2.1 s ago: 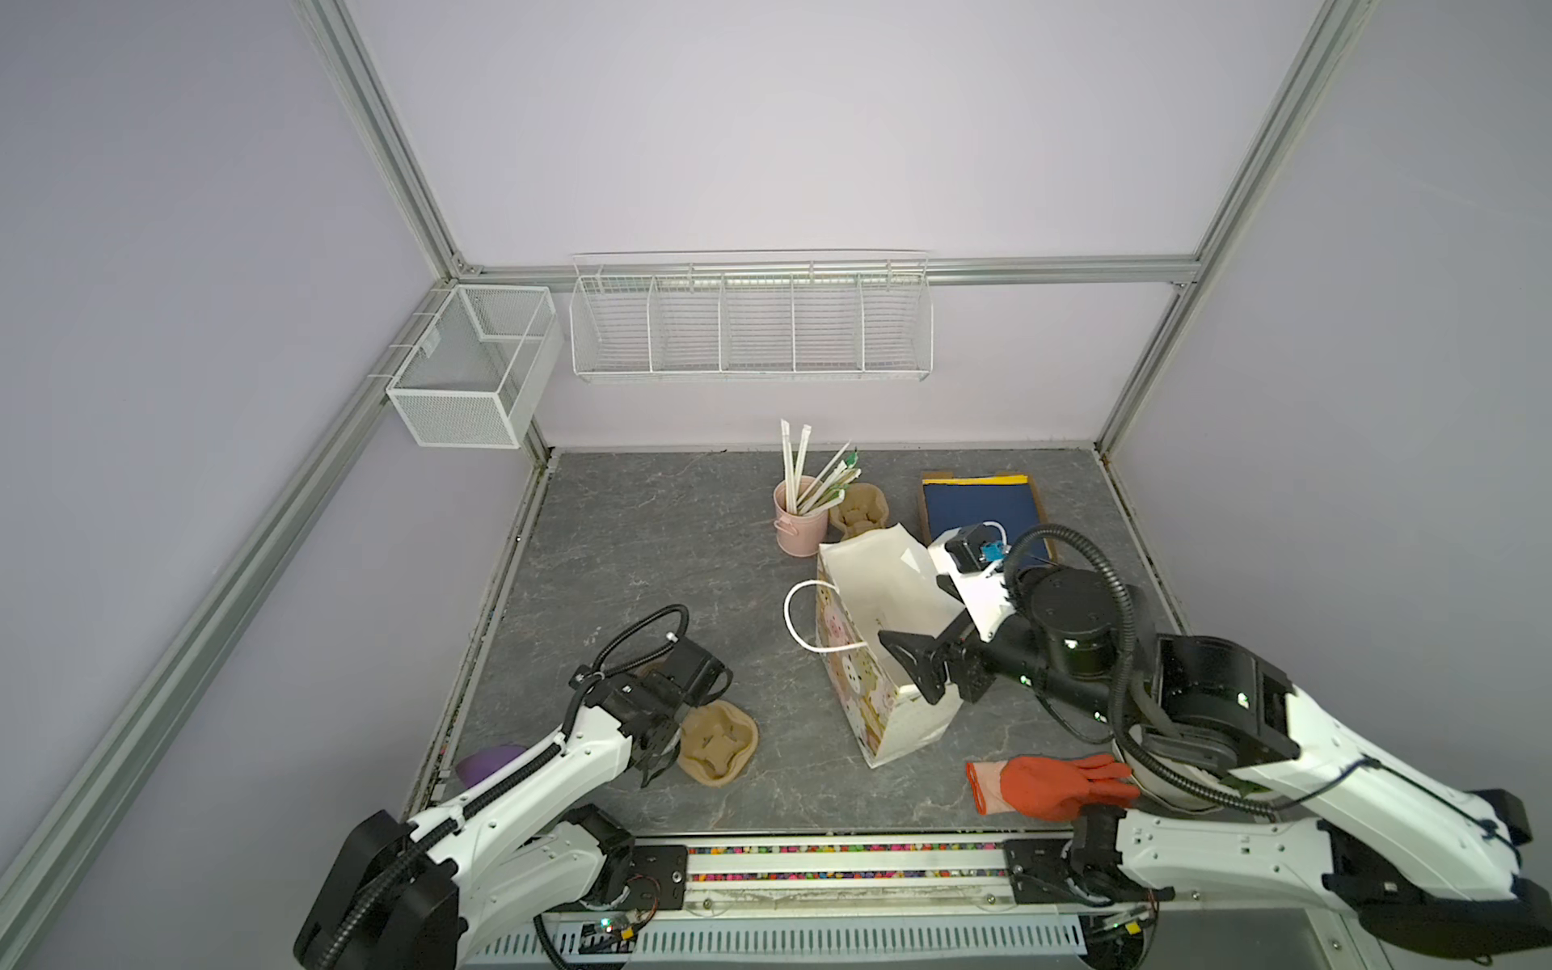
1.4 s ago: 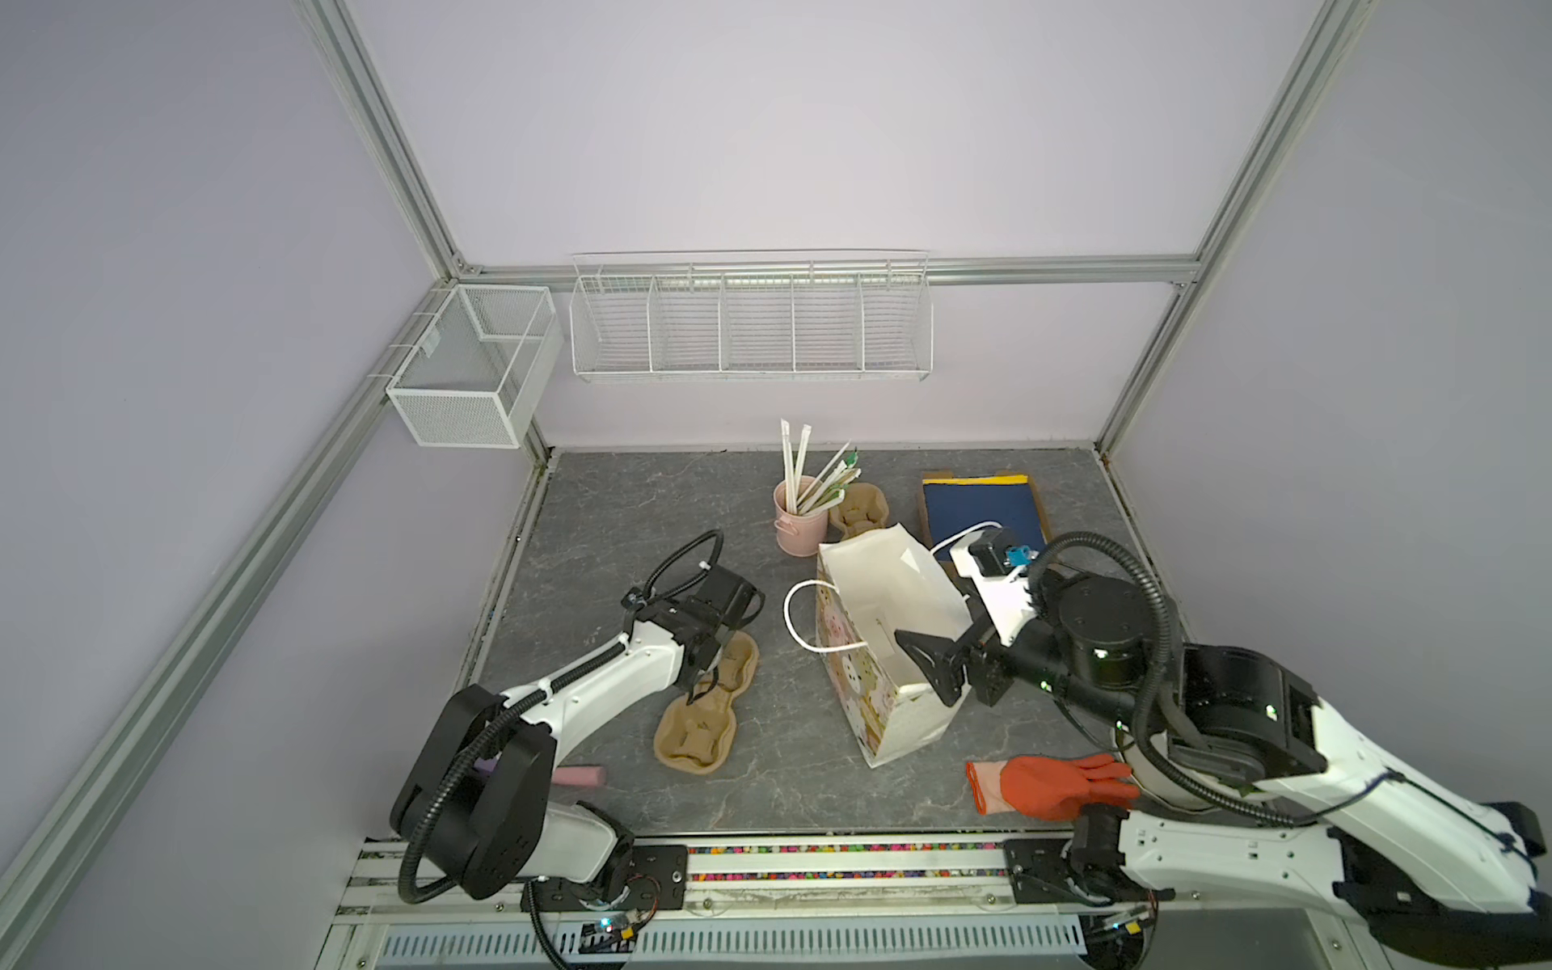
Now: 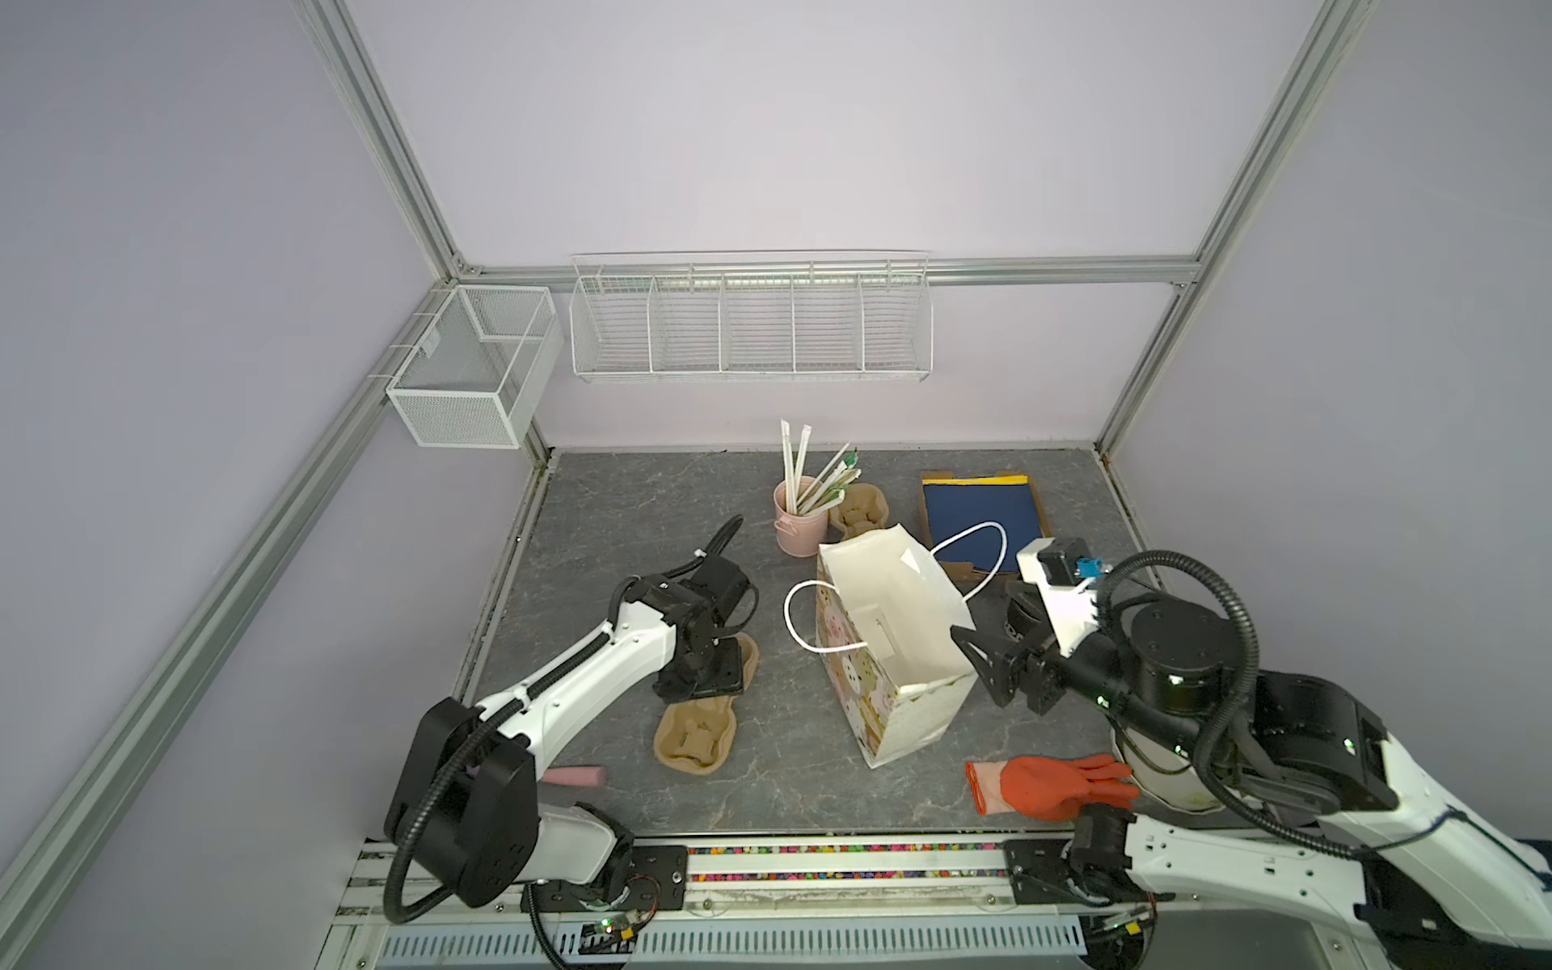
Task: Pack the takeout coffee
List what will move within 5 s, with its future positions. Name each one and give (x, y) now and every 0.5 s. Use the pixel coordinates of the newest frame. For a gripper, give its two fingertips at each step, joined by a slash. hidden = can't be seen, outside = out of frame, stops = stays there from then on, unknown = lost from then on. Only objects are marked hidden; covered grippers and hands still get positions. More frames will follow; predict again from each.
brown pulp cup carrier: (708, 703) (708, 703) (708, 703) (709, 707) (711, 711) (709, 712) (709, 714) (711, 715) (706, 708) (706, 686) (702, 652)
robot's left gripper: (693, 696)/(733, 690) (691, 697)/(723, 693) (697, 695)/(725, 692) (701, 695)/(721, 694) (701, 700)/(722, 699) (691, 704)/(722, 702) (698, 712)/(722, 711) (699, 713)/(715, 712) (697, 707)/(708, 706) (696, 686)/(706, 685) (696, 655)/(705, 654)
robot's right gripper: (952, 630)/(1006, 587) (964, 634)/(1018, 591) (970, 635)/(1025, 592) (968, 636)/(1024, 592) (969, 636)/(1024, 592) (970, 638)/(1026, 595) (966, 639)/(1022, 595) (972, 639)/(1027, 595) (971, 639)/(1027, 595) (971, 637)/(1028, 594) (984, 625)/(1044, 587)

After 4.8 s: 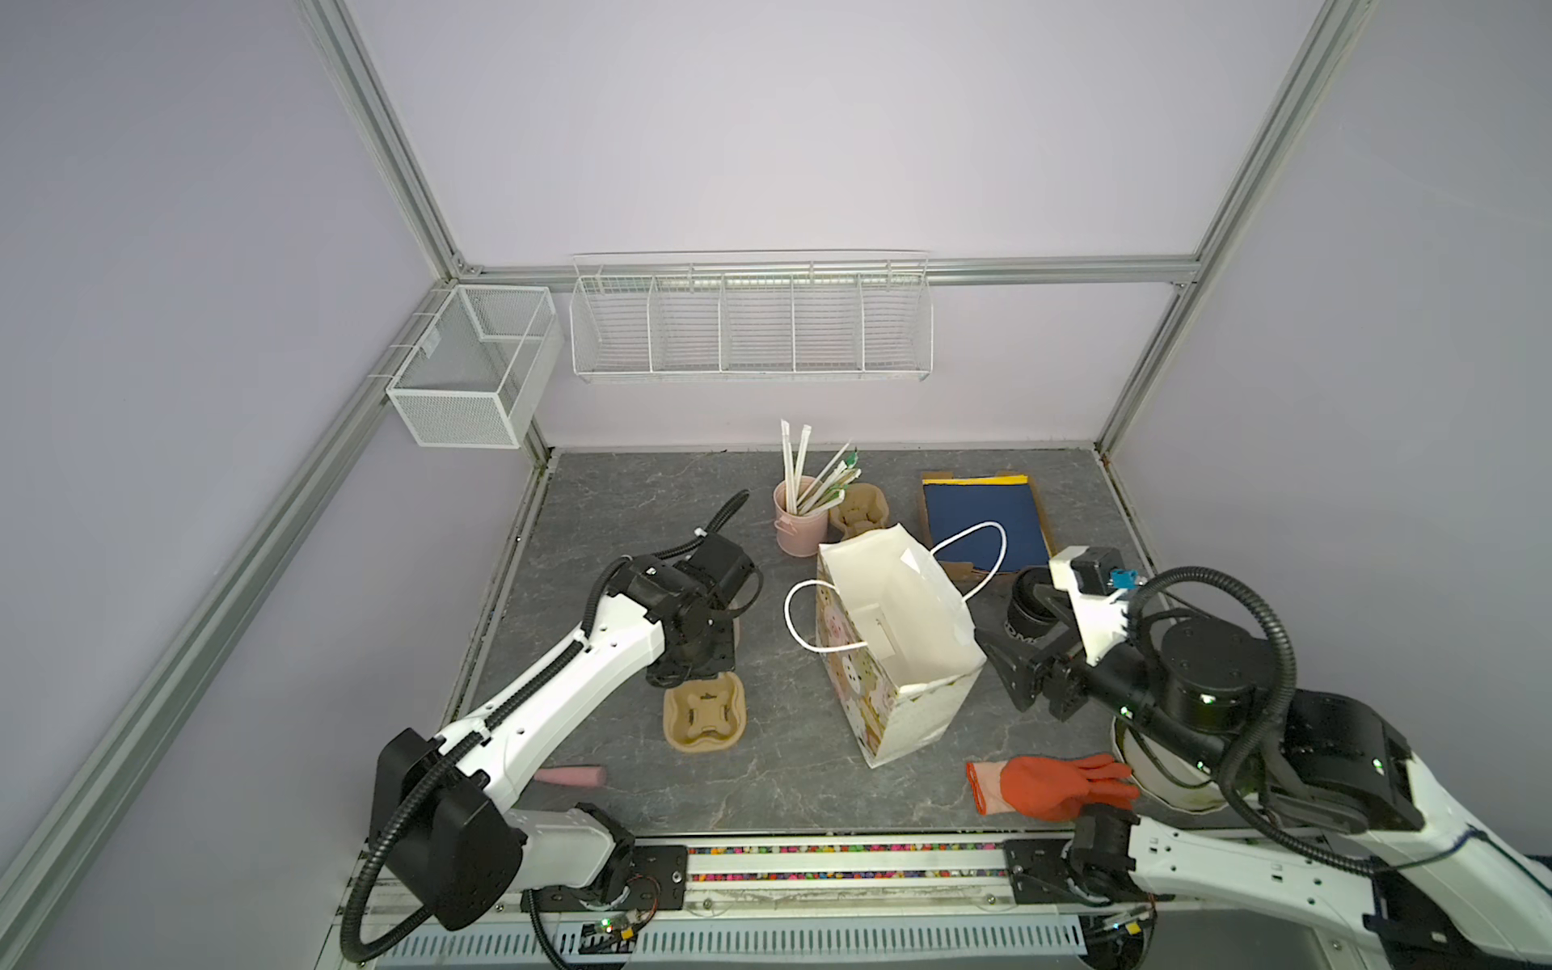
brown pulp cup carrier: (703, 667) (701, 630) (696, 589) (736, 545) (810, 528) (861, 541) (884, 566) (894, 588) (891, 592) (882, 588) (870, 584)
robot's left gripper: (696, 669)/(705, 668) (692, 632)/(702, 631) (689, 591)/(698, 590) (724, 547)/(734, 545) (801, 526)/(811, 525) (860, 544)/(870, 542) (883, 568)/(893, 565) (893, 597)/(902, 594) (884, 593)/(893, 590) (876, 591)/(884, 588) (861, 588)/(870, 585)
robot's right gripper: (975, 631)/(1033, 591) (996, 616)/(1060, 581) (1008, 605)/(1076, 576) (1004, 608)/(1074, 581) (1000, 613)/(1070, 589) (1006, 608)/(1080, 593) (994, 615)/(1067, 602) (991, 613)/(1063, 601) (964, 622)/(1030, 606) (934, 637)/(993, 614) (923, 644)/(976, 621)

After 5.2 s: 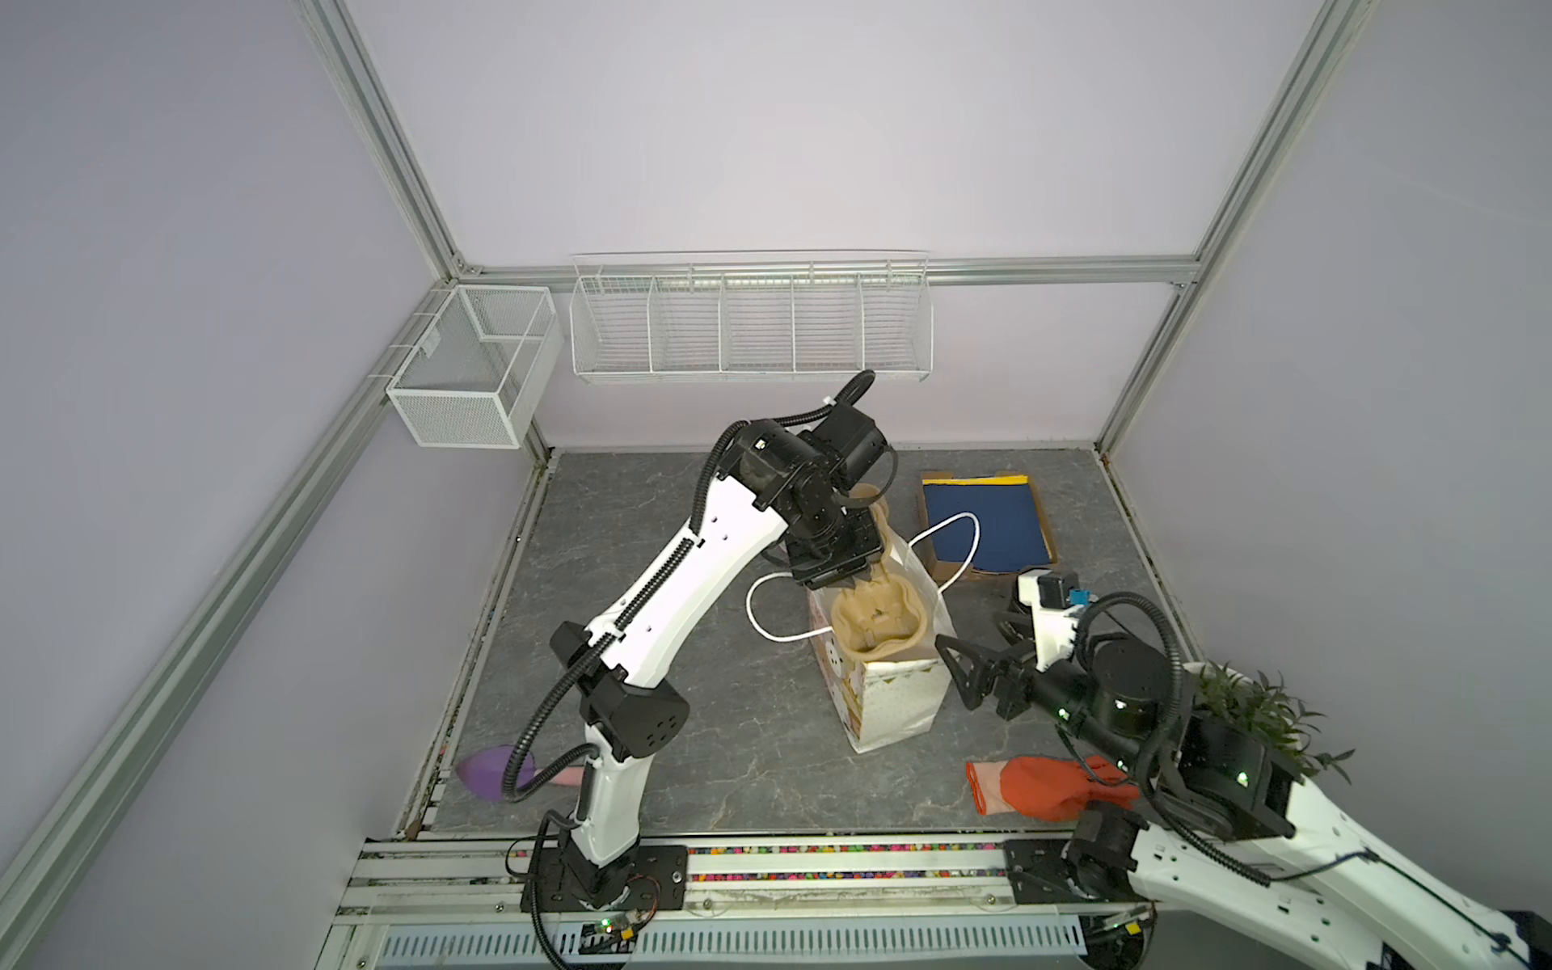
brown pulp cup carrier: (866, 582) (866, 572) (871, 567) (866, 577) (861, 584) (861, 589) (868, 601) (877, 613) (873, 620) (873, 614) (861, 647)
robot's left gripper: (858, 584)/(866, 580) (860, 576)/(868, 573) (864, 568)/(872, 565) (860, 576)/(868, 573) (854, 586)/(862, 583) (855, 597)/(862, 594) (861, 606)/(868, 604) (878, 621)/(885, 619) (868, 629)/(873, 628) (864, 620)/(876, 618) (854, 612)/(891, 604)
robot's right gripper: (936, 639)/(989, 616) (971, 613)/(1037, 611) (948, 628)/(1010, 629) (926, 629)/(981, 630) stops

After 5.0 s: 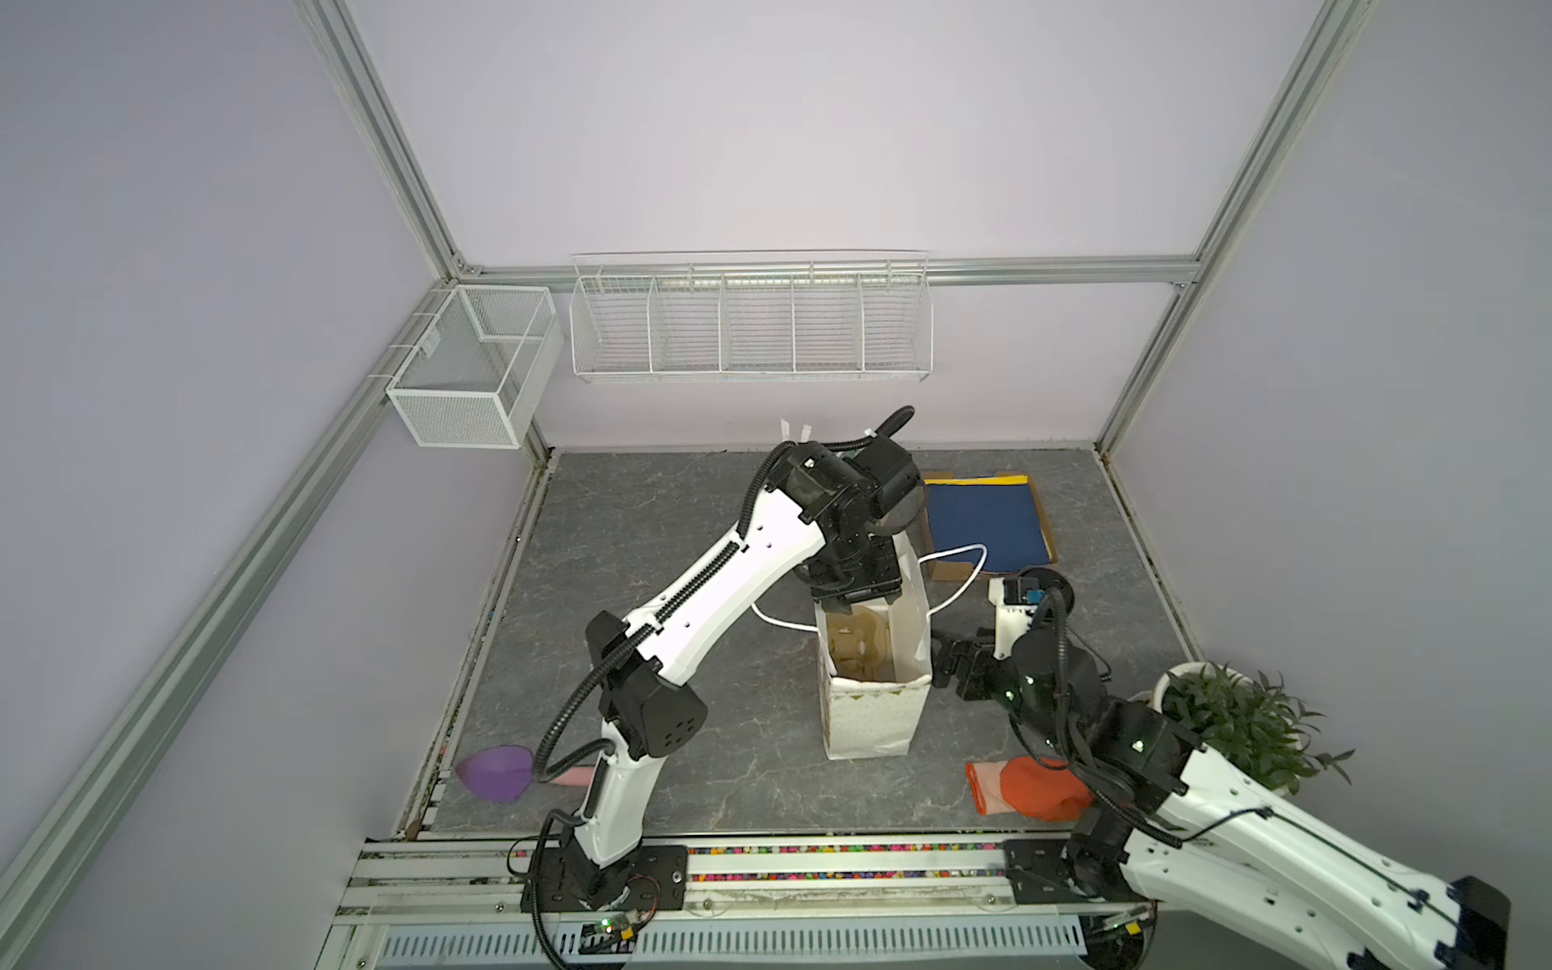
white paper bag with handles: (875, 643) (875, 643) (878, 645) (878, 645) (878, 644) (878, 640) (874, 629) (863, 614) stops
robot's left gripper: (854, 612)/(891, 604) (846, 557)/(915, 542) (789, 505)/(869, 502) (674, 516)/(753, 514) (624, 538)/(705, 536) (612, 538)/(693, 531) (614, 538)/(694, 531) (613, 538)/(694, 531) (616, 538)/(696, 532) (626, 538)/(705, 534) (629, 542)/(708, 538)
robot's right gripper: (921, 632)/(975, 632) (921, 633)/(976, 631) (960, 609)/(1022, 604) (973, 620)/(1027, 606) (912, 610)/(948, 602) (921, 598)/(927, 597) (914, 572)/(917, 571) (901, 550)/(904, 550) (889, 543)/(923, 537) (947, 518)/(1014, 512) (1051, 546)/(1113, 570)

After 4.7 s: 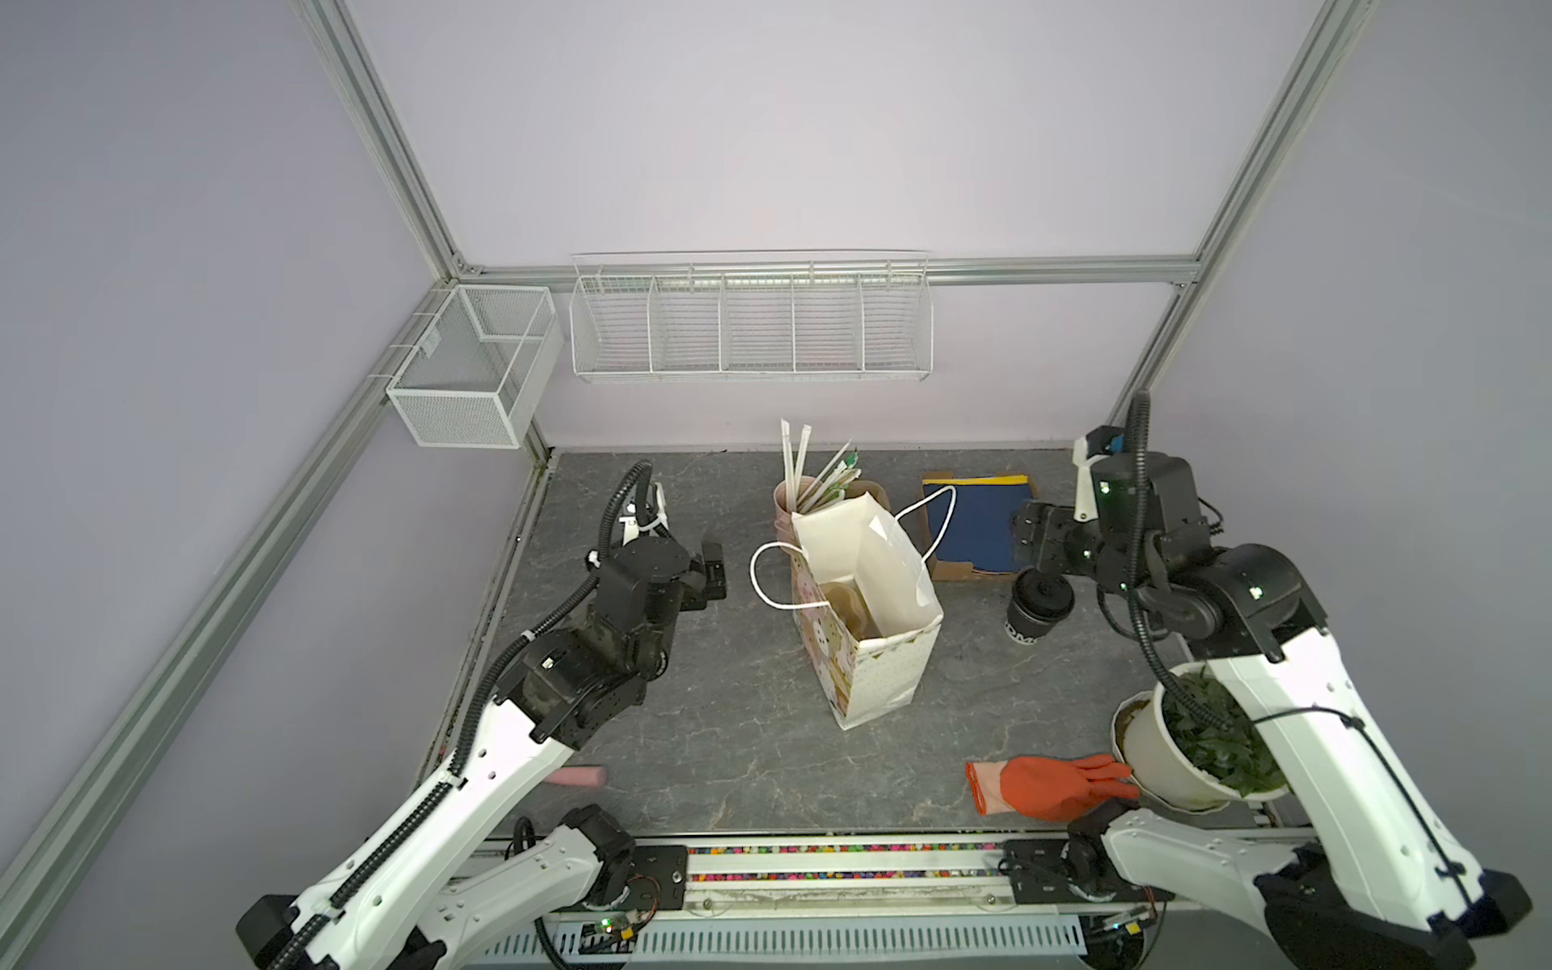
black lidded coffee cup: (1038, 606) (1038, 606) (1038, 606) (1038, 606) (1038, 606) (1038, 606) (1020, 614) (996, 643) (981, 678) stops
robot's right gripper: (1011, 517)/(1079, 524) (1043, 556)/(1102, 584) (1026, 578)/(1085, 605) (1018, 576)/(1075, 603) (1020, 580)/(1071, 603) (1020, 584)/(1067, 605) (1010, 590)/(1057, 609) (971, 631)/(1019, 639) (966, 665)/(1015, 667) stops

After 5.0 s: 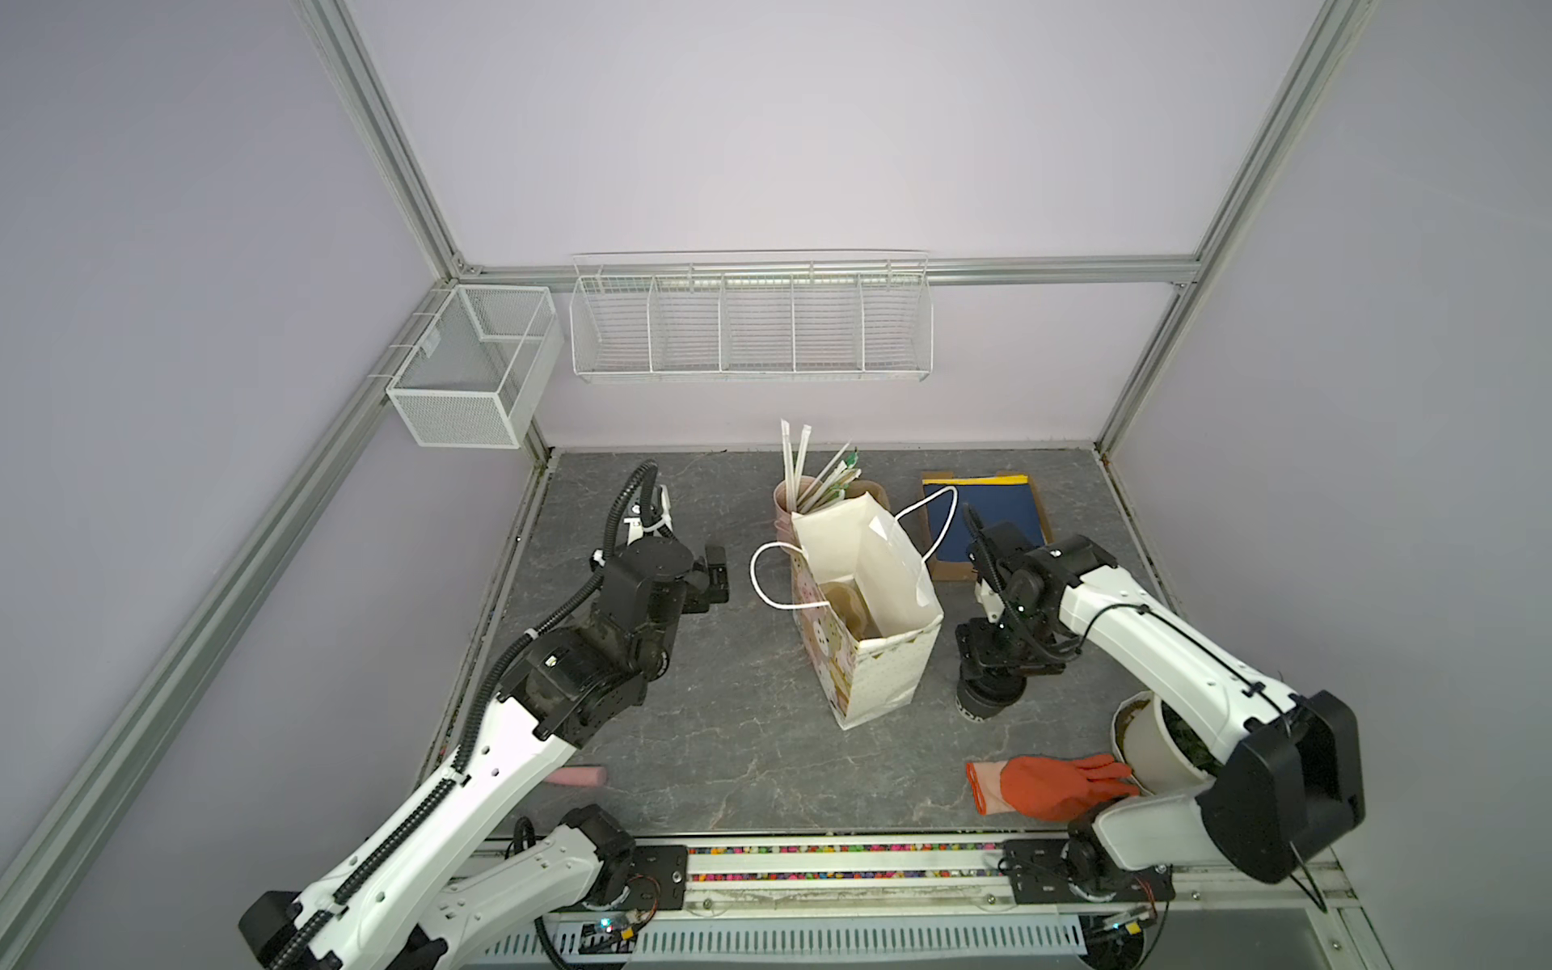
black lidded coffee cup: (987, 681) (1005, 655) (1023, 629) (1060, 592) (987, 551) (892, 553) (882, 574) (872, 595) (868, 605) (865, 611) hidden
robot's right gripper: (966, 675)/(1021, 672) (970, 676)/(1021, 673) (1001, 642)/(1056, 638) (1060, 598)/(1119, 594) (1018, 563)/(1069, 551) (888, 565)/(937, 542) (857, 592)/(903, 568) (862, 615)/(908, 596) (857, 622)/(903, 606) (861, 630)/(908, 616) (855, 635)/(901, 622)

